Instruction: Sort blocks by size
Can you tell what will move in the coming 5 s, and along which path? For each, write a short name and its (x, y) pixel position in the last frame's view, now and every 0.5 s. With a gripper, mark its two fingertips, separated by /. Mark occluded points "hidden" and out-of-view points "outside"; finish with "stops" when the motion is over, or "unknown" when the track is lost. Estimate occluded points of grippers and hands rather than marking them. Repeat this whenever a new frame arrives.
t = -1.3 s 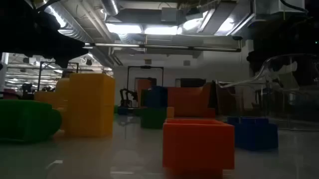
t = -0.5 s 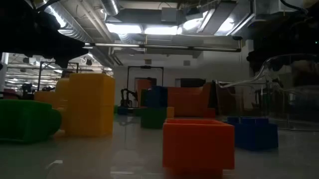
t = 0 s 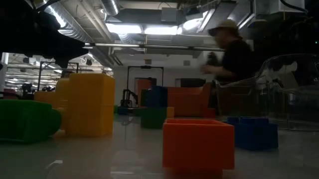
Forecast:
robot's right gripper: (250, 54)/(248, 57) (249, 48)/(247, 52) (247, 45)/(247, 49) (246, 30)/(250, 38) (233, 35)/(241, 38) (233, 77)/(240, 78) (233, 101)/(239, 102) (236, 108)/(242, 109) (237, 116)/(242, 116) (241, 115)/(244, 115) (249, 89)/(251, 89)

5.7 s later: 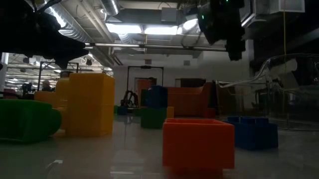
green toy block: (236, 53) (270, 80) (303, 106) (310, 115) (310, 120) stops
green toy block: (149, 98) (149, 98) (149, 98) (149, 98) (149, 98) (149, 98) (149, 98) (149, 98) (149, 98) (150, 98) (169, 72)
robot's left gripper: (88, 54)/(85, 49) (89, 53)/(87, 48) (90, 44)/(87, 39) (99, 39)/(95, 33) (129, 61)/(126, 56) (140, 77)/(137, 73) (147, 81)/(143, 76) (145, 95)/(142, 91) (150, 101)/(147, 98) (150, 102)/(149, 101) (164, 80)/(164, 78)
robot's right gripper: (237, 49)/(239, 55) (273, 43)/(267, 48) (313, 60)/(295, 66) (311, 54)/(293, 62) (266, 43)/(257, 47) (261, 44)/(253, 47) (261, 44)/(253, 47) (259, 43)/(251, 47) (259, 43)/(251, 47) (259, 43)/(251, 47) (274, 41)/(263, 44)

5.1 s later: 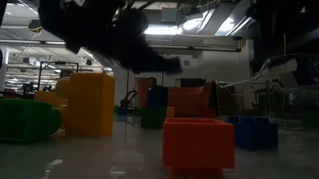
green toy block: (173, 66) (228, 42) (255, 49) (254, 50) (253, 49) (254, 47) (257, 42) (264, 27) hidden hidden hidden
robot's left gripper: (173, 68)/(173, 66) (240, 44)/(244, 41) (250, 55)/(256, 53) (246, 56)/(257, 52) (247, 56)/(257, 51) (249, 54)/(260, 49) (252, 51)/(262, 46) (252, 28)/(262, 21) (243, 32)/(250, 25) (231, 49)/(230, 42) (207, 52)/(204, 44)
robot's right gripper: (281, 35)/(268, 39) outside/(306, 14) outside outside outside outside outside outside outside (277, 35)/(278, 32) (283, 63)/(281, 57)

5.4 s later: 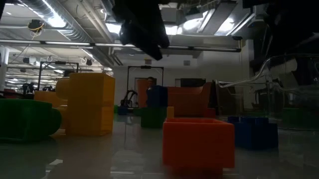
blue toy block: (157, 96) (157, 96) (157, 96) (157, 96) (157, 96) (157, 95) (213, 42) (233, 67) (252, 91) (272, 115) (272, 115)
robot's left gripper: (159, 58)/(165, 48) (156, 70)/(167, 62) (152, 77)/(164, 70) (153, 90)/(167, 84) (153, 101)/(167, 96) (156, 102)/(161, 101) (216, 46)/(221, 41) (245, 39)/(250, 34) (247, 51)/(258, 42) (252, 46)/(264, 36) (254, 44)/(266, 34)
robot's right gripper: (267, 59)/(264, 50) (263, 58)/(262, 49) (263, 58)/(262, 49) (263, 58)/(261, 50) (262, 58)/(261, 50) (264, 57)/(262, 49) (290, 17)/(283, 18) outside outside outside outside

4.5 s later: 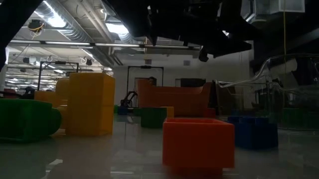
red toy block: hidden hidden hidden hidden (300, 26) (281, 43) (270, 90) (270, 114) stops
red toy block: hidden hidden hidden hidden hidden hidden hidden hidden hidden (146, 116) (154, 105)
robot's left gripper: (252, 46)/(264, 36) (254, 44)/(266, 34) (254, 44)/(266, 34) (251, 36)/(262, 26) (195, 40)/(197, 35) (154, 66)/(149, 63) (147, 79)/(148, 75) (141, 95)/(152, 93) (142, 103)/(155, 101) (140, 114)/(154, 112) (146, 115)/(150, 115)
robot's right gripper: outside outside outside outside outside (277, 45)/(271, 38) (273, 62)/(266, 52) (272, 62)/(264, 53) (270, 62)/(263, 52) (270, 62)/(263, 52) (277, 47)/(266, 40)

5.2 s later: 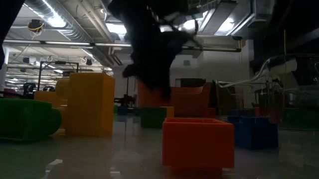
red toy block: (159, 97) (212, 62) (260, 72) (287, 119) stops
large yellow toy block: (87, 105) (87, 105) (87, 105) (87, 105) (87, 105) (87, 105) (99, 94) (129, 66) hidden hidden hidden
robot's left gripper: (163, 97)/(167, 96) (235, 30)/(240, 24) (244, 42)/(252, 36) (180, 34)/(179, 23) (109, 34)/(91, 14) (109, 73)/(82, 58) (103, 104)/(81, 101) (130, 70)/(125, 66) (164, 59)/(166, 59) (140, 70)/(142, 71) (105, 90)/(107, 92)
robot's right gripper: (284, 23)/(274, 21) outside outside outside outside/(261, 9) outside/(263, 7) stops

